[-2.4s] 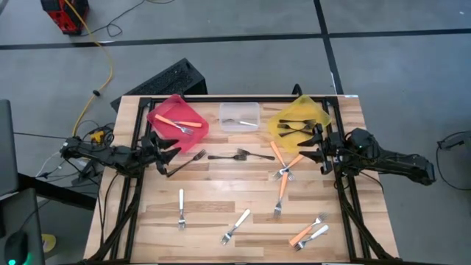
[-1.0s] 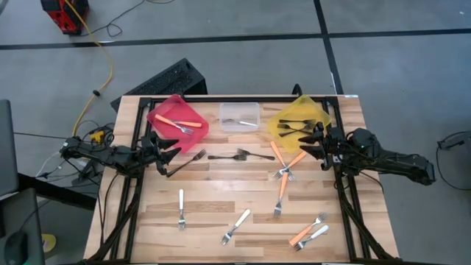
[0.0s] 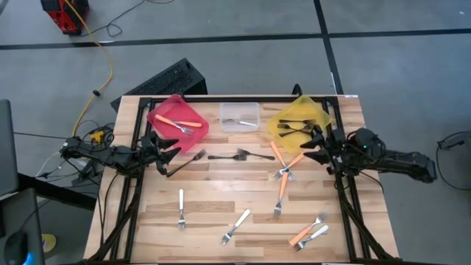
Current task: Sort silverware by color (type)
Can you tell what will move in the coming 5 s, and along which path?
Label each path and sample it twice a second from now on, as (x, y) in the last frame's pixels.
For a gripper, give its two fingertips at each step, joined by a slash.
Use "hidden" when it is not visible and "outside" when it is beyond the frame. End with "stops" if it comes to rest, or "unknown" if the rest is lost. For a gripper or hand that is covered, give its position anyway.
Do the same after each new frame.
robot's left gripper: (179, 141)/(181, 148) (178, 140)/(181, 147) (180, 143)/(181, 150) (170, 135)/(169, 142) (184, 139)/(186, 147) (188, 145)/(190, 153) stops
robot's right gripper: (303, 153)/(300, 146) (301, 147)/(299, 140) (307, 134)/(307, 126) (304, 130)/(305, 121) (284, 137)/(285, 124) (284, 165)/(283, 153) (296, 209)/(292, 197) (305, 225)/(300, 212) (306, 231)/(300, 218) (311, 236)/(304, 224) (310, 235)/(303, 224)

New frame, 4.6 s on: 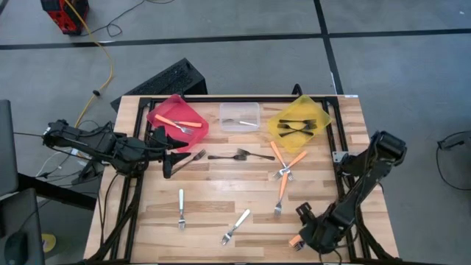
orange-handled fork: (307, 230) (306, 229) (304, 226) hidden hidden hidden (202, 132) (194, 120) (183, 115) (182, 118) (184, 120)
robot's right gripper: (311, 237)/(303, 225) (310, 235)/(303, 224) (306, 230)/(304, 225) (300, 222)/(299, 219) (276, 202)/(275, 199) (234, 171)/(234, 168) (210, 134)/(210, 131) (189, 116)/(189, 113) (178, 114)/(179, 112) (179, 113)/(180, 111) (181, 120)/(181, 118)

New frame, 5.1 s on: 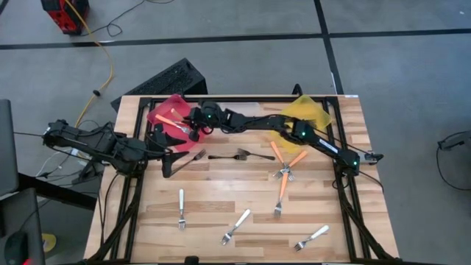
orange-handled fork: (174, 124) (178, 126) (180, 128) (181, 130) stops
robot's left gripper: (186, 142)/(189, 151) (186, 141)/(189, 150) (186, 140)/(189, 149) (186, 140)/(189, 149) (185, 141)/(188, 149) (185, 140)/(188, 149) (185, 140)/(188, 149) (185, 140)/(188, 148) (185, 140)/(188, 148) (187, 148)/(189, 156) (189, 158)/(190, 166)
robot's right gripper: (182, 121)/(182, 119) (182, 120)/(184, 117) (183, 120)/(184, 116) (182, 121)/(185, 114) (182, 114)/(184, 107) (199, 96)/(201, 87) (257, 92)/(258, 82) (317, 94)/(320, 85) (332, 124)/(336, 117) (320, 142)/(322, 135) (299, 167)/(297, 159)

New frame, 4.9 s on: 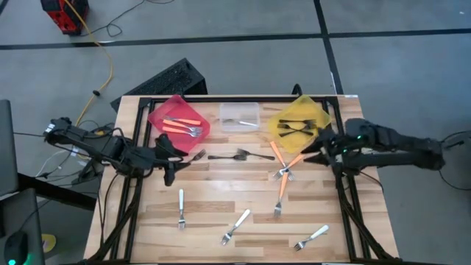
white-handled fork: (311, 238) (311, 238) (311, 238) (311, 238) (311, 238) (311, 238) (311, 238) (310, 234) (307, 229) (295, 215) (278, 197)
robot's right gripper: (303, 161)/(301, 154) (292, 199)/(289, 191) (303, 238)/(300, 228) (312, 241)/(307, 227) (316, 243)/(310, 228) (317, 243)/(310, 229) (317, 240)/(312, 228) (314, 233)/(313, 229) (312, 231)/(311, 228) (304, 219)/(303, 216) (289, 202)/(288, 199)

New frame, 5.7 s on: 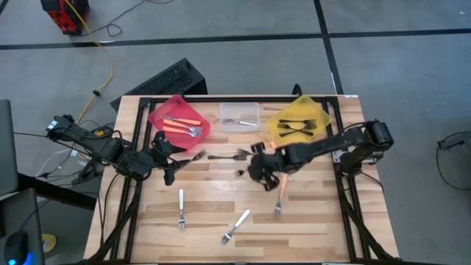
white-handled fork: (254, 170) (250, 150) (246, 131) (241, 111) (244, 112) (245, 112) (244, 112) (241, 110) stops
robot's right gripper: (253, 170)/(252, 167) (235, 134)/(235, 131) (234, 113)/(235, 110) (232, 111)/(232, 108) (236, 112)/(236, 110) (240, 112)/(240, 109) (240, 109)/(240, 106) (238, 113)/(238, 111) (238, 116)/(238, 113) stops

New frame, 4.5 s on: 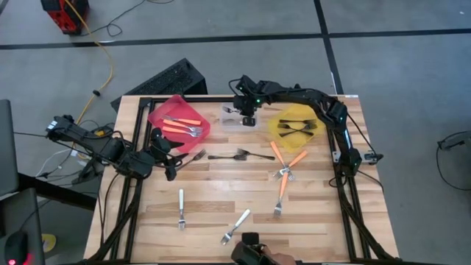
robot's left gripper: (184, 144)/(188, 153) (184, 144)/(188, 153) (184, 144)/(188, 153) (184, 144)/(188, 153) (184, 144)/(188, 153) (184, 144)/(188, 153) (185, 149)/(189, 158) (191, 180)/(190, 189) (188, 200)/(183, 209) (186, 201)/(179, 208) (186, 201)/(179, 206)
robot's right gripper: (240, 115)/(241, 113) (241, 117)/(241, 114) (242, 118)/(242, 116) (241, 118)/(242, 115) (241, 118)/(241, 115) (239, 116)/(240, 112) (255, 113)/(255, 109) (268, 145)/(267, 141) (275, 166)/(273, 162) stops

